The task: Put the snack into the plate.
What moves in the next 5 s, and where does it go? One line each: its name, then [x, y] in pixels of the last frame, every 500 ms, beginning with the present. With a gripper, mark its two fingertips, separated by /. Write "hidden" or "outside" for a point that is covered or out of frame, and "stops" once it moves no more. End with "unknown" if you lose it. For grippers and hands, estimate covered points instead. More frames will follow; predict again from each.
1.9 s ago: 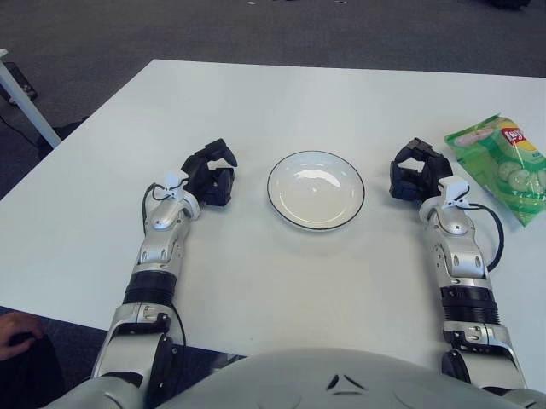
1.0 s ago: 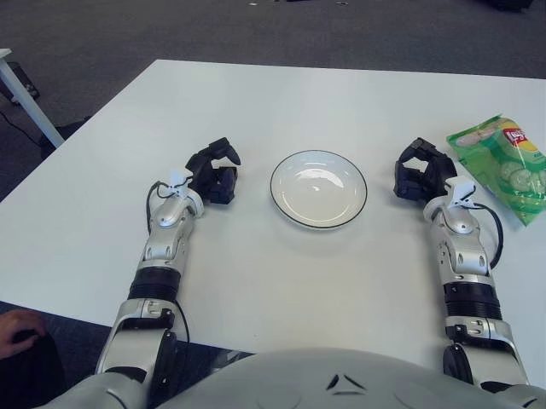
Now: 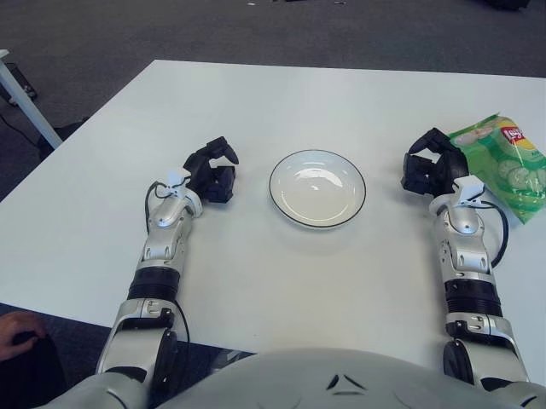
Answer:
green Lay's chip bag: [507, 164] [509, 164] [510, 161] [508, 159] [508, 158] [507, 157] [506, 157] [503, 156] [498, 155] stops
right gripper: [406, 154]/[409, 153] [409, 150]/[413, 149] [424, 149]/[439, 136] [445, 144]/[463, 111] [473, 123]/[511, 73] [491, 120]/[530, 72] [506, 122]/[540, 80] [510, 128]/[540, 91] [495, 139]/[525, 107] [487, 139]/[516, 107] [484, 134]/[512, 101]

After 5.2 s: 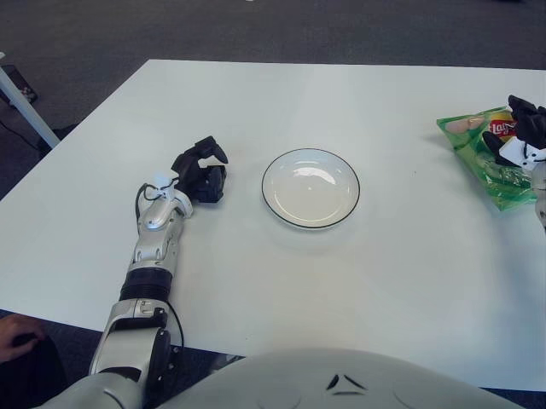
green Lay's chip bag: [497, 154] [497, 154] [497, 154] [494, 156] [490, 159] [493, 161] [498, 159] [499, 158] [492, 149] [469, 130] [438, 112]
right gripper: [484, 133]/[510, 99] [481, 131]/[508, 98] [471, 136]/[494, 104] [465, 144]/[483, 116] [458, 154]/[475, 125] [458, 160]/[477, 129] [468, 163]/[483, 132] [471, 160]/[484, 131] [465, 150]/[475, 120] [445, 130]/[450, 101] [417, 113]/[418, 85]

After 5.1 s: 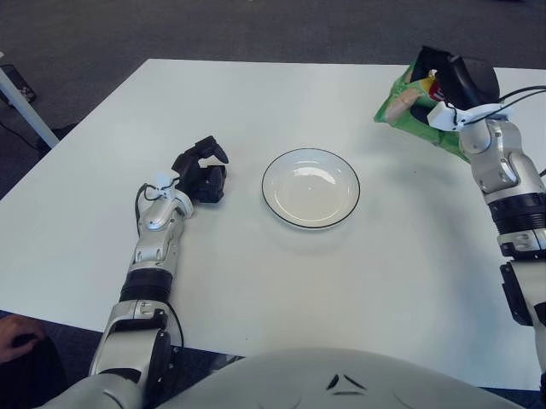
green Lay's chip bag: [432, 108] [387, 101] [353, 109] [333, 115] [319, 125] [314, 137] [310, 151] [311, 161] [316, 170] [319, 177] [318, 178]
right gripper: [411, 109]/[411, 82] [367, 106]/[363, 76] [336, 117]/[327, 89] [317, 126]/[304, 101] [306, 139]/[289, 117] [302, 153]/[282, 131] [298, 165]/[277, 145] [299, 175]/[276, 152] [304, 183]/[279, 156] [308, 191]/[279, 157] [314, 196]/[268, 144]

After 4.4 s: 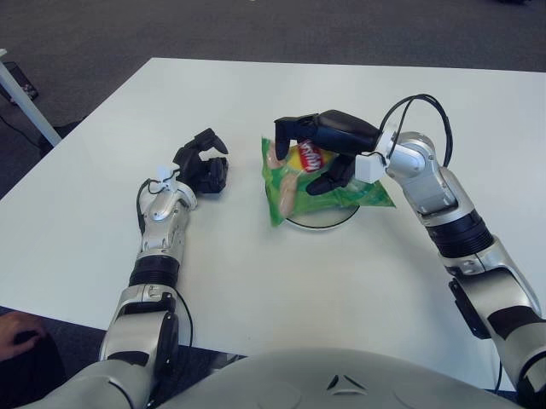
right gripper: [307, 190]/[281, 159] [313, 195]/[270, 147] [319, 200]/[260, 134] [328, 188]/[271, 113] [346, 171]/[297, 95] [373, 155]/[335, 74] [391, 138]/[368, 74] [407, 120]/[398, 78] [423, 103]/[429, 83] [415, 120]/[431, 104] [403, 147]/[423, 129]

